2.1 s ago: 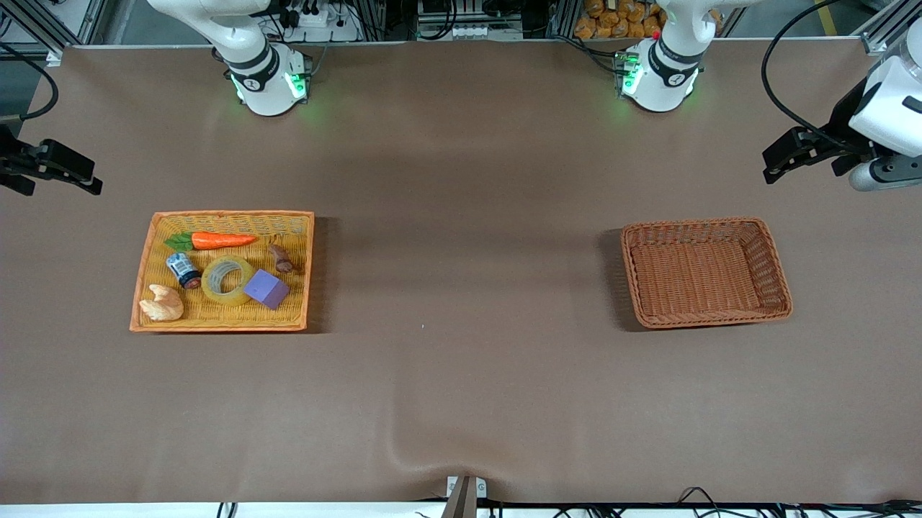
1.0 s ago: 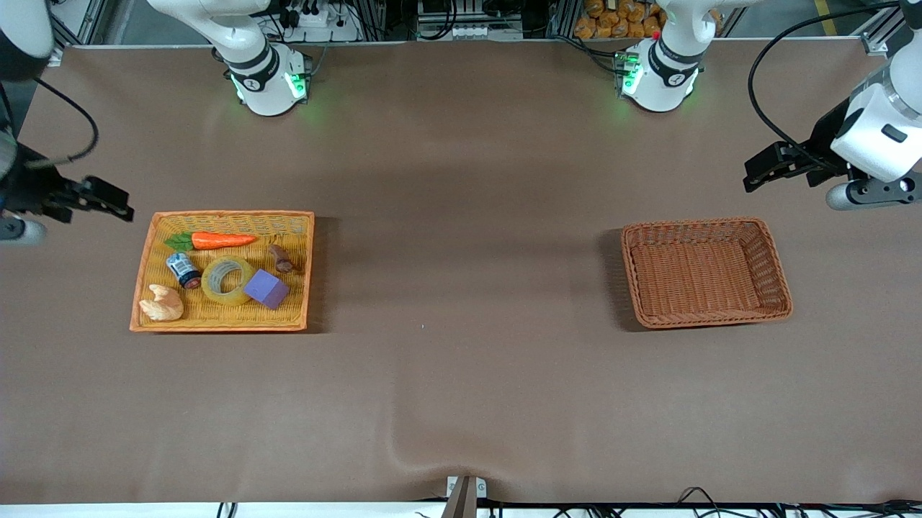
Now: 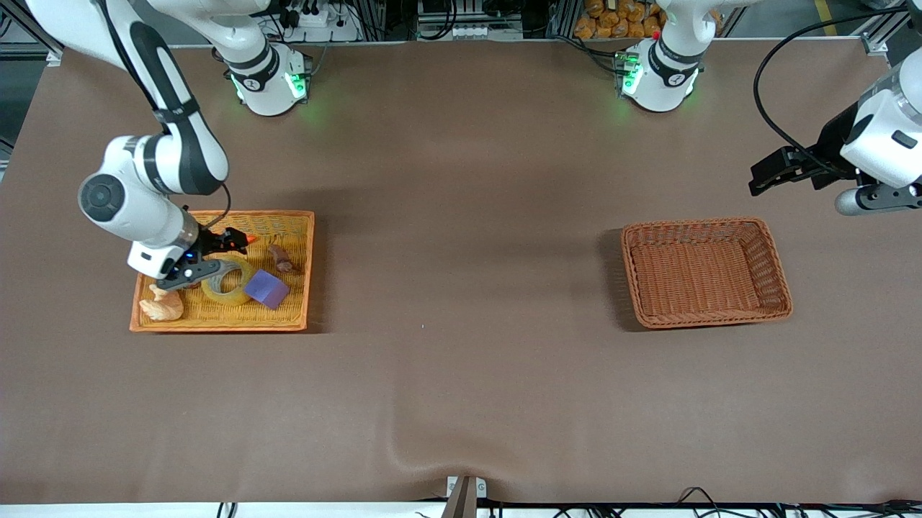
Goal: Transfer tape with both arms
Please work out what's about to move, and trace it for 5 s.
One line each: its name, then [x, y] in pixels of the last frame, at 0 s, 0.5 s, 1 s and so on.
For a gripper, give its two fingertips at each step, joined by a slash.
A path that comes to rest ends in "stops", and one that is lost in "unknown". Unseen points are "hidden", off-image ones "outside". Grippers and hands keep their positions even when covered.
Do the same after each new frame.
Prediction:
yellow tape roll: [228, 281] [228, 281] [228, 281] [223, 280] [291, 278] [394, 278] [451, 278] stops
robot's right gripper: [203, 264]/[241, 251] [226, 274]/[258, 254] [241, 272]/[252, 264] [215, 262]/[223, 256] [294, 267]/[303, 261] [440, 271]/[449, 268] [462, 274]/[471, 272] [459, 280]/[476, 276] [414, 282]/[456, 276] [291, 269]/[335, 270] [149, 213]/[203, 215]

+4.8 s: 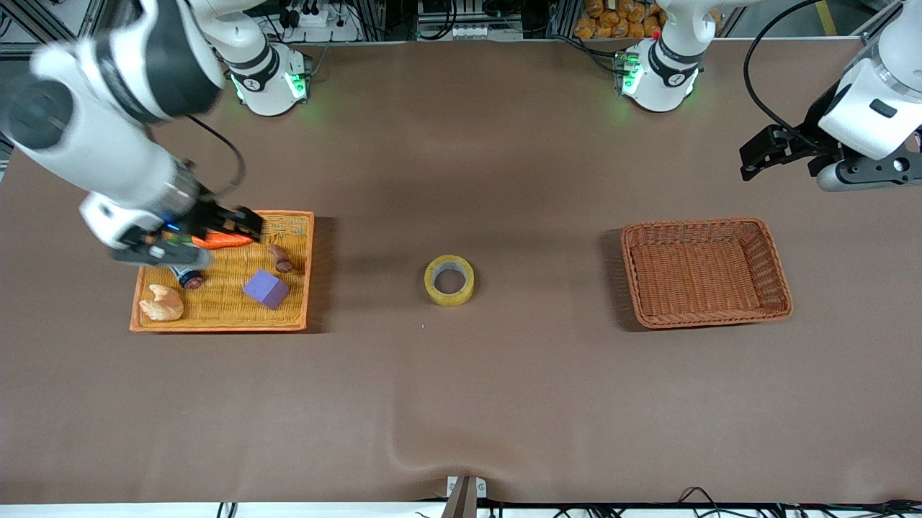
yellow tape roll: [449, 281] [449, 281] [449, 281] [449, 281] [449, 281] [449, 281] [464, 281] [532, 283] [620, 283] [714, 275] [692, 266]
robot's left gripper: [746, 176]/[808, 171] [724, 195]/[783, 191] [590, 234]/[642, 238] [470, 249]/[511, 251] [456, 268]/[494, 271] [453, 276]/[489, 279] [464, 279]/[474, 279] [488, 296]/[497, 296] [659, 282]/[671, 283] [735, 277]/[745, 277] [707, 266]/[718, 267]
robot's right gripper: [211, 237]/[260, 239] [98, 200]/[154, 202] [88, 194]/[145, 195] [59, 191]/[115, 195] stops

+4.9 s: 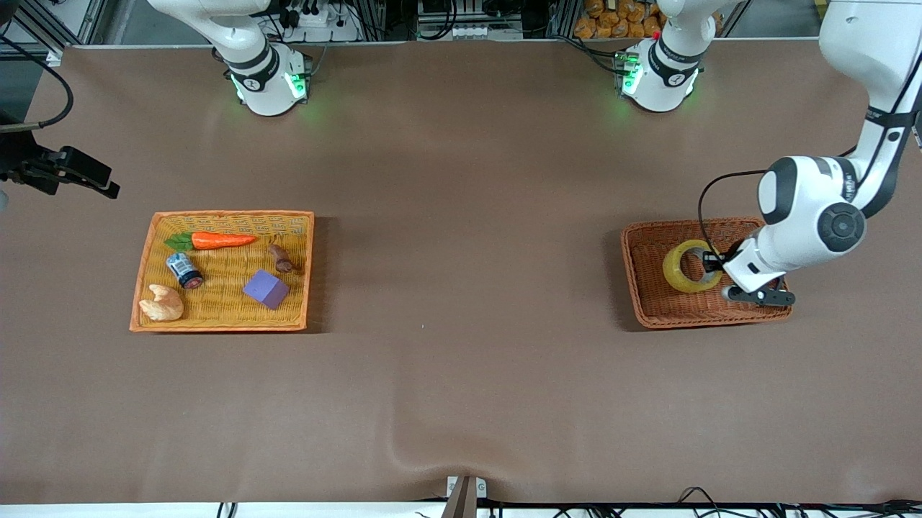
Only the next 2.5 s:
robot's left gripper: [710, 268]/[719, 268] [718, 277]/[748, 281] [758, 263]/[816, 270] [785, 238]/[846, 237] [774, 208]/[834, 205] [766, 196]/[826, 191]
robot's right gripper: [59, 189]/[115, 193] [60, 185]/[117, 188] [51, 184]/[107, 188] [41, 183]/[98, 187] stops

